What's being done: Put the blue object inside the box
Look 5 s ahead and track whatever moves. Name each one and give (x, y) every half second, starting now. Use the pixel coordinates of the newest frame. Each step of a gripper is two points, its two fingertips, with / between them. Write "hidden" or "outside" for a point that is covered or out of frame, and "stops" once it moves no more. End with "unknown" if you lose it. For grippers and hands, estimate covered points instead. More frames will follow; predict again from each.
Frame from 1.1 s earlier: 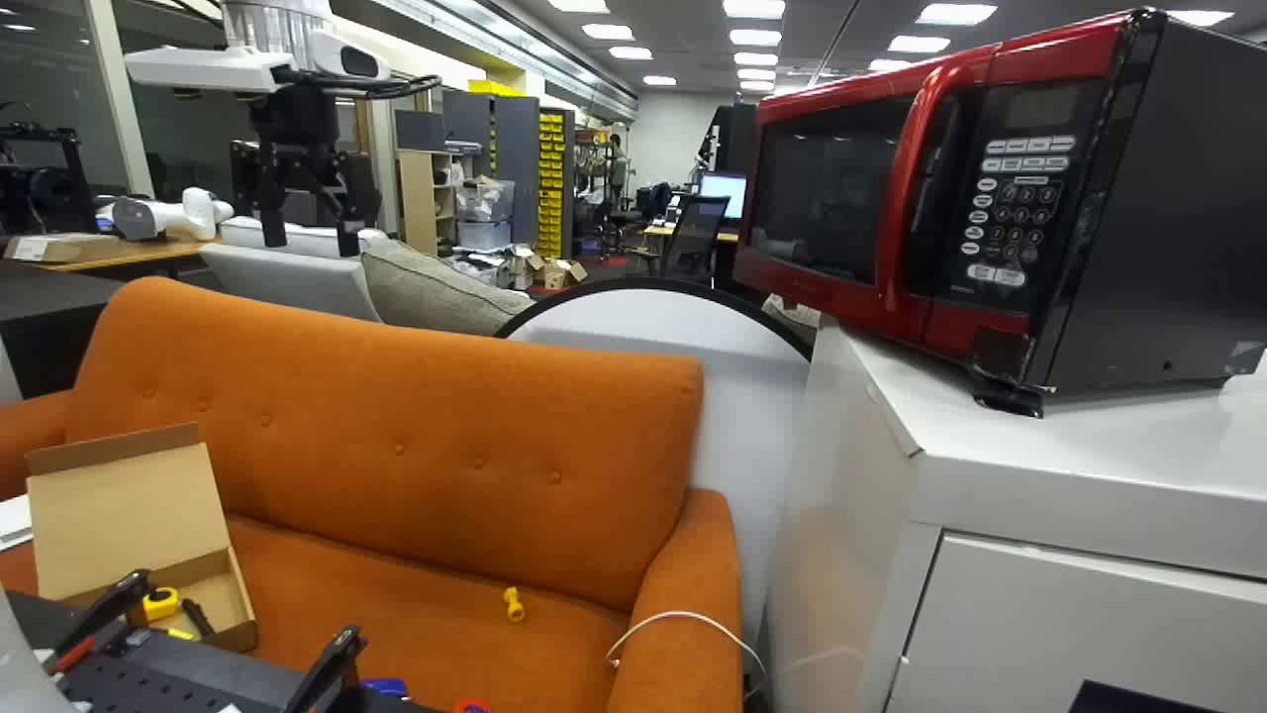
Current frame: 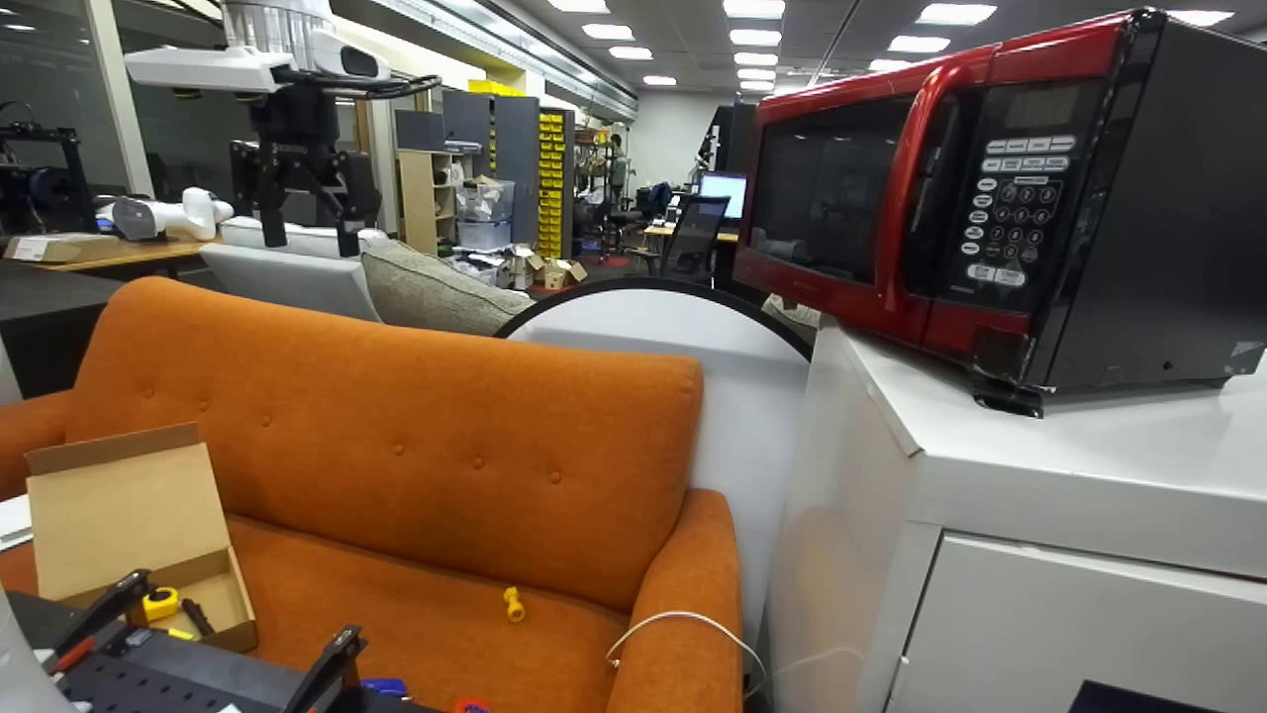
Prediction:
gripper: (351, 254)/(283, 246) (351, 258)/(284, 248) (378, 317)/(316, 306) (387, 334)/(329, 322) (363, 372)/(305, 353) (371, 452)/(317, 431) (374, 447)/(320, 427) (385, 466)/(343, 439) (383, 526)/(351, 494) (384, 519)/(352, 487) (364, 591)/(342, 552)

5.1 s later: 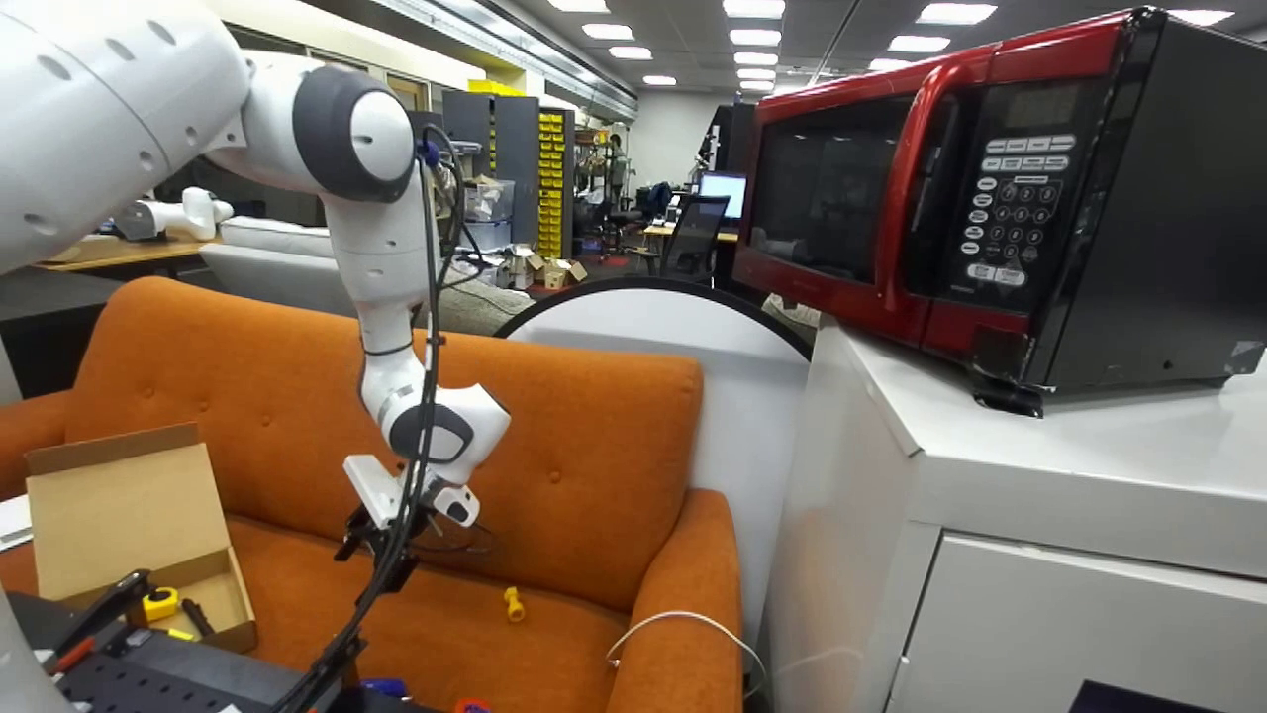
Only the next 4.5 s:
blue plastic toy: (376, 691) (376, 691) (376, 691) (376, 691) (376, 691) (376, 691) (372, 687) (352, 635) (284, 626) (212, 621)
gripper: (362, 602)/(340, 562) (360, 629)/(342, 587) (359, 639)/(343, 596) (357, 690)/(352, 645) (356, 700)/(358, 660) (355, 701)/(358, 670) (356, 694)/(357, 675) (370, 644)/(369, 626) (307, 559)/(299, 543) (181, 557)/(163, 543)

